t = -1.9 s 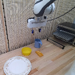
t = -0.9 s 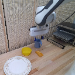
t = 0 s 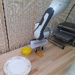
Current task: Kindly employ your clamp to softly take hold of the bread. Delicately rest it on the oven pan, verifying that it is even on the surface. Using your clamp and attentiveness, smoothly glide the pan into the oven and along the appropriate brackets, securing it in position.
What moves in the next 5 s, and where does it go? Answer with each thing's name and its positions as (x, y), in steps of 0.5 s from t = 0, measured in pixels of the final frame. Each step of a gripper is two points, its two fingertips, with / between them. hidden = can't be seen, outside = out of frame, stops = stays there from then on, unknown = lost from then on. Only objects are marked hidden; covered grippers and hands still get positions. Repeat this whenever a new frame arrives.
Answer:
orange bread roll: (39, 54) (39, 54) (39, 54) (38, 49) (36, 44) (35, 37) (36, 31) (40, 27) (46, 26) (52, 27) (57, 28)
gripper: (43, 49)/(37, 51) (42, 53)/(37, 55) (42, 52)/(36, 54) (39, 52)/(35, 53) (37, 46)/(33, 46) (37, 36)/(33, 37) (38, 30)/(34, 30) (42, 27)/(38, 27) (49, 26)/(45, 26) (55, 27)/(51, 27) (60, 28)/(57, 28)

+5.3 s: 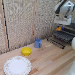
orange bread roll: (59, 29) (61, 30) (62, 32) (62, 34) stops
gripper: (62, 29)/(59, 28) (65, 30)/(61, 29) (66, 31)/(63, 30) (67, 31)/(61, 30) (65, 26)/(59, 26) (64, 17)/(58, 17) (70, 11)/(63, 12) (73, 9)/(65, 11) (74, 8)/(65, 11) (71, 7)/(63, 12) (69, 8)/(62, 14)

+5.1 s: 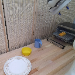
gripper: (68, 9)/(61, 14) (64, 11)/(58, 17) (62, 15)/(57, 21) (61, 19)/(58, 25) (58, 24)/(57, 30) (57, 28)/(55, 33) (58, 30)/(55, 35) (60, 34)/(57, 39) (62, 34)/(59, 39) (63, 35)/(60, 39) (62, 37)/(61, 38)

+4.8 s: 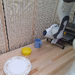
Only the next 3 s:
orange bread roll: (63, 34) (63, 33) (63, 33) (63, 33) (65, 33) (67, 32) (67, 32)
ridged metal oven pan: (64, 35) (64, 34) (65, 34) (65, 34) (66, 34) (68, 33) (68, 33)
gripper: (62, 37)/(61, 38) (62, 36)/(62, 37) (63, 35)/(62, 36) (63, 35)/(62, 36) (65, 35)/(64, 37) (68, 34)/(68, 35) (68, 34)/(67, 36)

